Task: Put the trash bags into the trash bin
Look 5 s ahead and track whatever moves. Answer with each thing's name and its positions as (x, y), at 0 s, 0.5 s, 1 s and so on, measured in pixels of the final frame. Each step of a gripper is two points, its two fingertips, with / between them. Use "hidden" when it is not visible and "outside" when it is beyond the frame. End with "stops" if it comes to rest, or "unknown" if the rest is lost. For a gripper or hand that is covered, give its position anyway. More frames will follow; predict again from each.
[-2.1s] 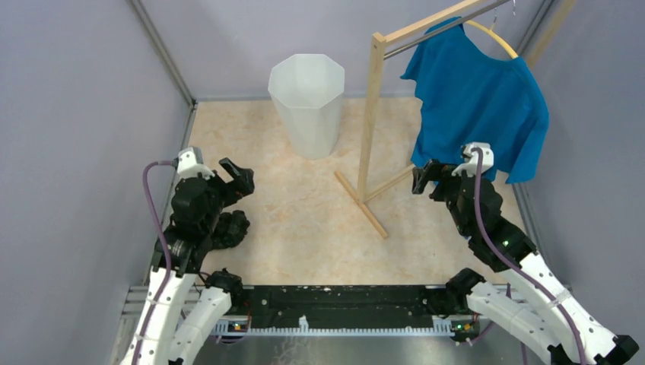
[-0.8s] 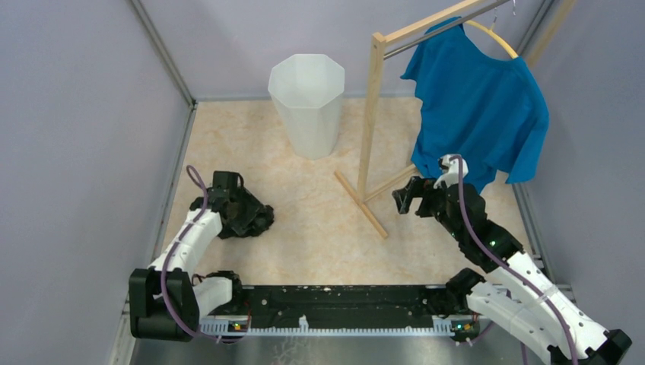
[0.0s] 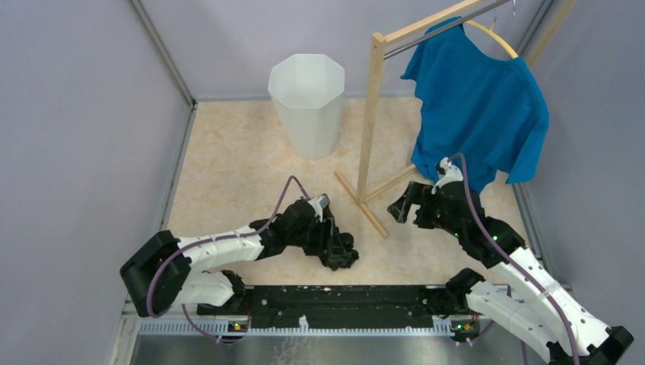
black trash bag: (334, 245) (331, 232) (330, 232) (329, 231) (326, 229) (323, 226) (320, 223) (316, 196) (286, 182) (280, 202) (283, 222)
robot's left gripper: (331, 252)/(345, 252) (304, 222)/(328, 225) (283, 205)/(308, 202) (301, 197)/(318, 193) (294, 198)/(308, 193) (277, 214)/(293, 201) (292, 223)/(298, 215) (282, 181)/(282, 181) (260, 157)/(260, 157) (282, 196)/(282, 196) (281, 203)/(281, 203)
robot's right gripper: (390, 207)/(416, 211) (370, 222)/(391, 214) (336, 256)/(356, 239) (340, 257)/(356, 242) (357, 241)/(358, 240) (360, 235)/(360, 235) (358, 236)/(358, 236) (360, 241)/(362, 238) (335, 227)/(361, 211) (329, 224)/(350, 224) (304, 229)/(320, 235)

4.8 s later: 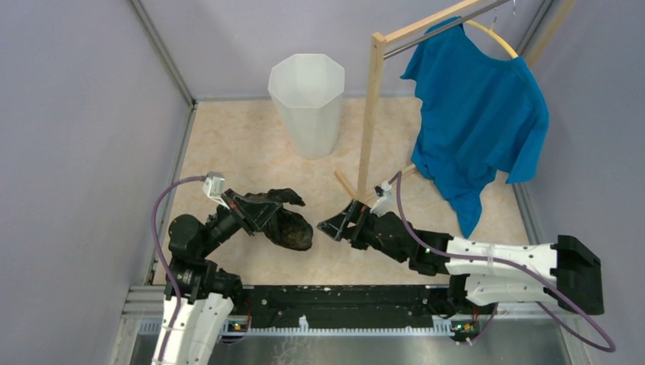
black trash bag: (282, 220) (285, 227) (290, 232) (292, 230) (290, 229) (290, 228) (294, 228) (294, 227) (306, 223) (322, 216) (324, 217)
robot's left gripper: (280, 201)/(280, 201) (283, 204)/(283, 204) (286, 207)/(286, 207) (282, 202)/(282, 202) (281, 198)/(281, 198) (277, 196)/(277, 196) (278, 198)/(278, 198) (277, 197)/(277, 197) (273, 201)/(286, 202) (287, 225)/(297, 224) (294, 223)/(299, 229)
robot's right gripper: (319, 224)/(338, 231) (301, 238)/(319, 234) (281, 220)/(300, 211) (329, 219)/(350, 214) (316, 232)/(337, 220) (313, 234)/(319, 231) (315, 226)/(333, 216) (318, 226)/(329, 221) (337, 204)/(337, 204) (348, 200)/(349, 200) (348, 198)/(348, 198)

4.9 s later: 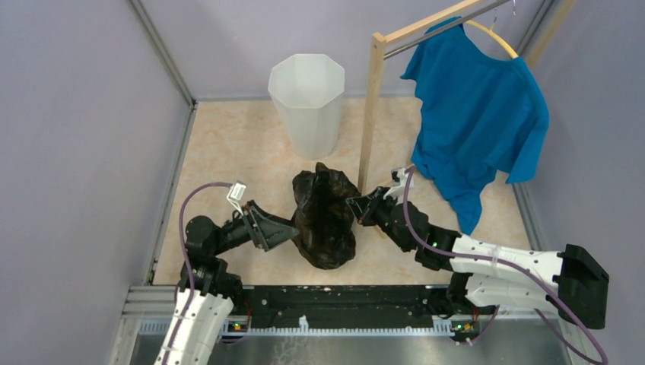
black trash bag: (324, 217) (324, 220) (311, 202) (288, 170) (265, 138) (247, 155) (225, 158) (250, 174) (277, 209) (288, 222) (286, 225)
robot's left gripper: (294, 223)/(299, 229) (302, 237)/(308, 239) (275, 208)/(275, 208) (254, 185)/(254, 185) (204, 165)/(204, 165) (212, 190)/(212, 190) (196, 170)/(196, 170) (189, 182)/(189, 182) (233, 199)/(233, 199) (254, 182)/(254, 182) (292, 166)/(292, 166)
robot's right gripper: (348, 198)/(348, 198) (346, 193)/(347, 193) (353, 201)/(353, 201) (306, 185)/(306, 185) (313, 135)/(313, 135) (315, 205)/(316, 205) (332, 161)/(332, 161) (326, 194)/(327, 193) (350, 226)/(351, 225) (345, 199)/(346, 198) (302, 192)/(303, 191)

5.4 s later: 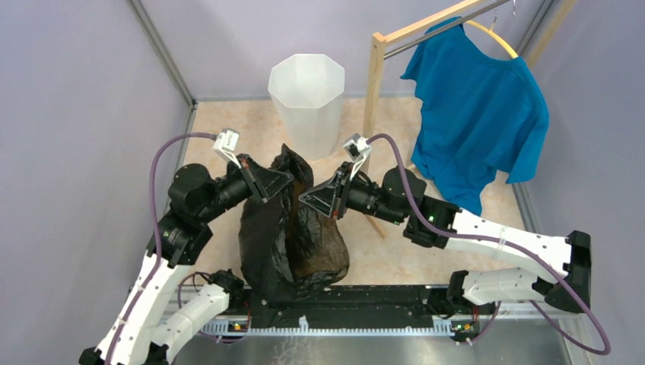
black trash bag: (289, 232) (294, 233) (298, 233) (313, 231) (334, 228) (356, 226) (378, 226) (385, 228) (386, 228) (398, 225) (377, 198)
white octagonal trash bin: (307, 104) (307, 104) (307, 104) (307, 104) (307, 104) (307, 104) (307, 104) (307, 104) (305, 113) (289, 176) (290, 195)
robot's left gripper: (292, 174)/(292, 174) (292, 172)/(292, 172) (293, 170)/(293, 170) (293, 170)/(296, 170) (240, 177)/(265, 172) (261, 130)/(290, 123) (266, 76)/(295, 68) (265, 84)/(283, 80) (270, 87)/(270, 87) (248, 150)/(248, 150) (255, 177)/(255, 177)
robot's right gripper: (299, 195)/(300, 194) (292, 201)/(300, 197) (290, 203)/(306, 196) (294, 208)/(296, 207) (354, 206)/(355, 206) (379, 209)/(379, 209) (411, 210)/(411, 210) (418, 210)/(418, 210) (416, 212)/(416, 212) (418, 203)/(418, 203) (396, 190)/(396, 190)

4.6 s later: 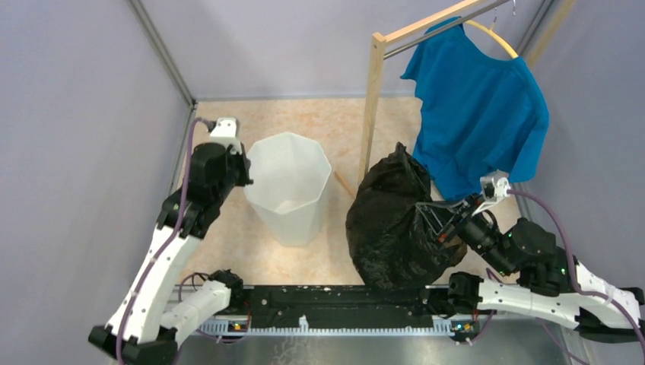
black trash bag: (401, 223) (369, 190) (317, 176) (296, 175) (303, 159) (304, 154) (303, 155) (306, 141) (306, 145) (305, 149) (305, 155)
white octagonal trash bin: (288, 187) (291, 198) hidden (307, 196) stops
robot's left gripper: (248, 162)/(248, 162) (257, 177)/(257, 177) (255, 181)/(261, 182) (260, 176)/(260, 176) (264, 162)/(264, 162) (260, 164)/(262, 164) (243, 166)/(267, 167) (218, 156)/(246, 169) (297, 178)/(305, 198) (284, 178)/(299, 198) (221, 140)/(248, 140)
robot's right gripper: (417, 201)/(417, 201) (387, 188)/(387, 187) (264, 150)/(264, 150) (312, 103)/(312, 103) (330, 97)/(331, 97) (301, 71)/(302, 71) (306, 95)/(306, 95) (309, 79)/(310, 79) (298, 85)/(299, 85) (289, 102)/(290, 101) (296, 157)/(296, 157)

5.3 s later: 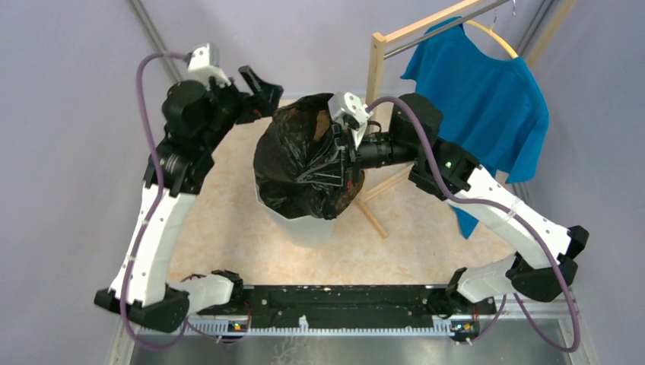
black trash bag: (306, 160) (306, 163) (306, 177) (306, 181) (304, 179) (304, 177) (304, 177) (304, 170) (304, 170) (304, 176) (305, 183)
robot's left gripper: (249, 94)/(279, 87) (322, 110)/(331, 115) (303, 146)/(311, 154) (286, 162)/(299, 166) (229, 139)/(261, 141) (260, 167)/(271, 169) (264, 172)/(279, 175) (269, 176)/(285, 191) (282, 186)/(291, 192) (251, 182)/(269, 191) (252, 151)/(262, 143)
robot's right gripper: (296, 178)/(296, 178) (293, 184)/(293, 183) (292, 179)/(291, 179) (291, 169)/(291, 169) (297, 151)/(297, 151) (284, 156)/(285, 156) (281, 158)/(282, 158) (282, 140)/(282, 140) (274, 150)/(274, 150) (279, 158)/(280, 158) (280, 167)/(280, 167)

